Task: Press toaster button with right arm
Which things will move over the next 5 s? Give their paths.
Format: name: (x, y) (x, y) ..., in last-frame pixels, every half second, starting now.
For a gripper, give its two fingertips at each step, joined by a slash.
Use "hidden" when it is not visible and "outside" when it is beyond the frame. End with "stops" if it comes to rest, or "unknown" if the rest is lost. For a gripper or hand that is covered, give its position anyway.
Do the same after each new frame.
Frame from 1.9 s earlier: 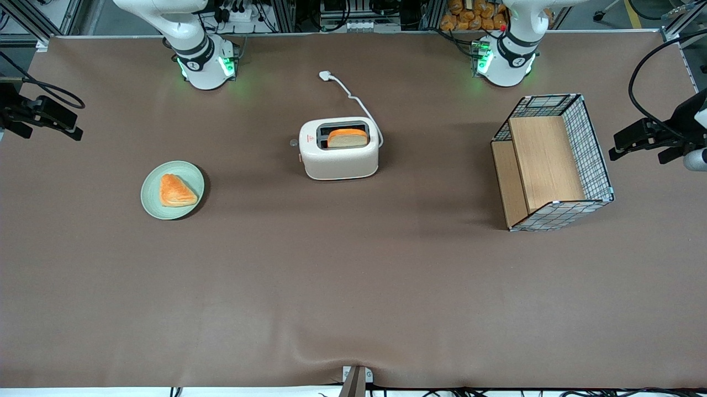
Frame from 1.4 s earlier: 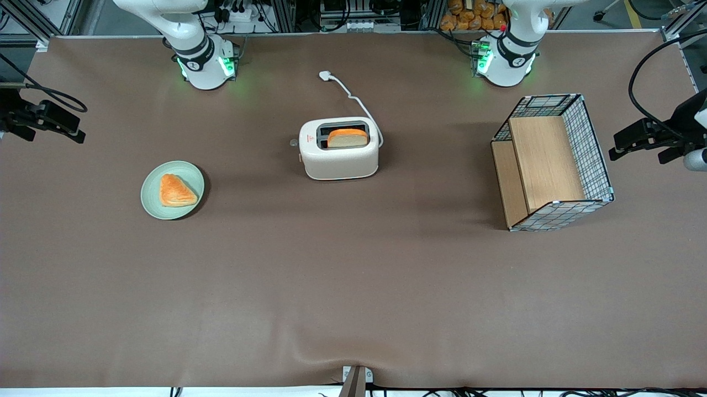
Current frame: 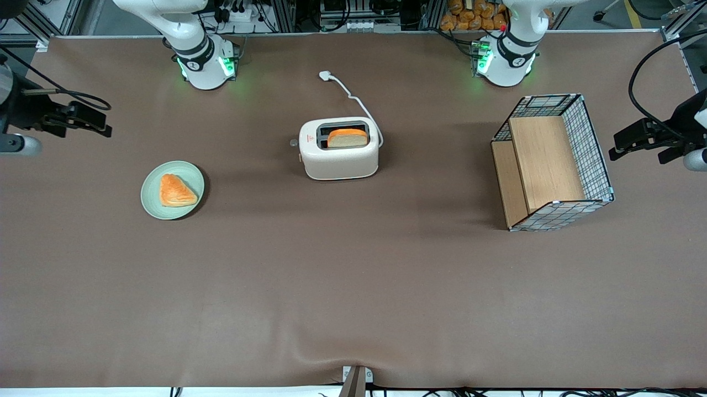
gripper: (66, 133)/(109, 133) (106, 135)/(132, 134) (168, 137)/(168, 137) (193, 136)/(193, 136) (225, 145)/(226, 144) (260, 146)/(260, 146) (274, 144)/(274, 144) (286, 143)/(287, 143) (287, 143)/(287, 143) (289, 144)/(289, 144) (292, 145)/(292, 145)

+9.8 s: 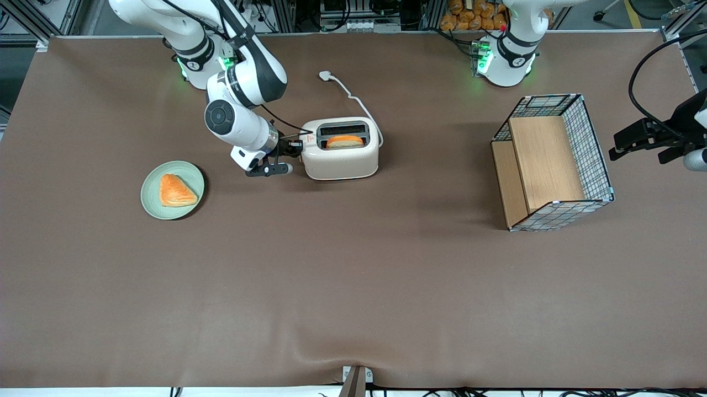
gripper: (295, 154)/(295, 154) (295, 154)/(296, 154) (299, 150)/(299, 150) (288, 145)/(300, 143) (243, 146)/(276, 143) (180, 157)/(216, 157) (131, 163)/(171, 163) (99, 153)/(143, 155) (51, 119)/(97, 124) (38, 119)/(84, 125) (10, 121)/(57, 126)

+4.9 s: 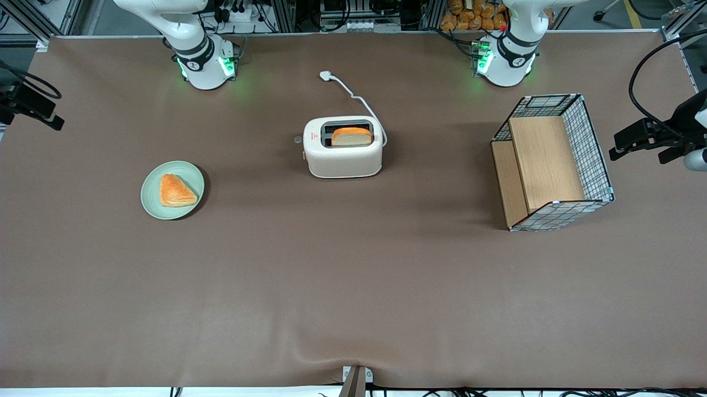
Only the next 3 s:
gripper: (14, 121)/(61, 126) (5, 121)/(52, 126) (23, 134)/(67, 139) stops

